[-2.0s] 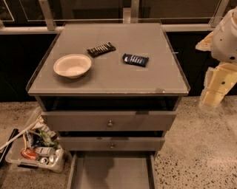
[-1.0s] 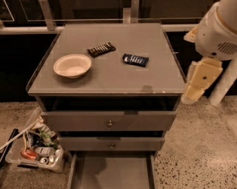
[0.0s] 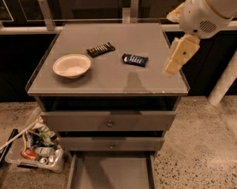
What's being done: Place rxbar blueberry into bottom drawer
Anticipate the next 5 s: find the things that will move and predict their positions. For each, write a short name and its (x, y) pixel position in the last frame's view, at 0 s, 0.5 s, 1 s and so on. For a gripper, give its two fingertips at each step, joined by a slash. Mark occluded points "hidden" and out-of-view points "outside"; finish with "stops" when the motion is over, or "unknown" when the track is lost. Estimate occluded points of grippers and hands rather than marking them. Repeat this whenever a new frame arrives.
robot gripper with yellow fingers: (167, 74)/(168, 17) (158, 65)/(159, 13) (152, 65)/(154, 18) (146, 64)/(149, 25) (144, 64)/(148, 32) (142, 64)/(147, 36) (140, 66)/(143, 39) (139, 68)/(142, 41) (139, 69)/(142, 43) (139, 71)/(142, 45) (137, 71)/(141, 49)

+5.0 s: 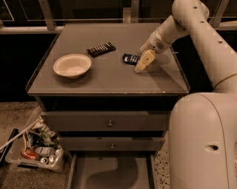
blue rxbar blueberry snack bar: (136, 60) (135, 60) (135, 61) (134, 61) (134, 62) (140, 60) (143, 64) (146, 78) (149, 91) (149, 107) (146, 117)
robot gripper with yellow fingers: (137, 71)/(141, 49) (137, 68)/(139, 54) (137, 67)/(138, 55) (137, 67)/(137, 56) (137, 66)/(137, 56) (143, 65)/(143, 54) (147, 69)/(146, 56) (149, 84)/(150, 70) (152, 99)/(153, 84) (152, 115)/(154, 99) (149, 125)/(152, 110)

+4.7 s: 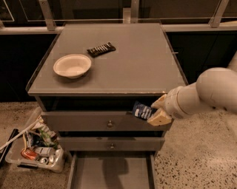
blue rxbar blueberry snack bar: (147, 113) (146, 119) (146, 122) (137, 140) (129, 155) (122, 165) (121, 164) (122, 164) (122, 164) (123, 165) (125, 167)
robot gripper with yellow fingers: (150, 121)/(153, 106) (148, 127)/(152, 112) (147, 131)/(151, 116) (138, 150)/(141, 133) (130, 165)/(133, 148) (124, 174)/(126, 157) (122, 173)/(125, 158) (122, 172)/(125, 158) (122, 172)/(125, 158) (124, 173)/(126, 160) (126, 174)/(129, 162)

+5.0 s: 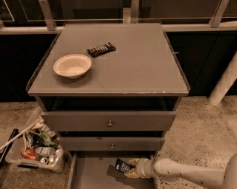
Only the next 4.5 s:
blue rxbar blueberry snack bar: (125, 167) (124, 169) (124, 171) (123, 172) (123, 174) (122, 177) stops
robot gripper with yellow fingers: (126, 174)/(129, 162) (125, 176)/(128, 164) (124, 177)/(127, 165) (124, 179)/(127, 167) (123, 181)/(126, 169) (122, 183)/(125, 172) (122, 185)/(124, 174) (122, 184)/(125, 173) (124, 186)/(128, 168) (126, 188)/(130, 164)

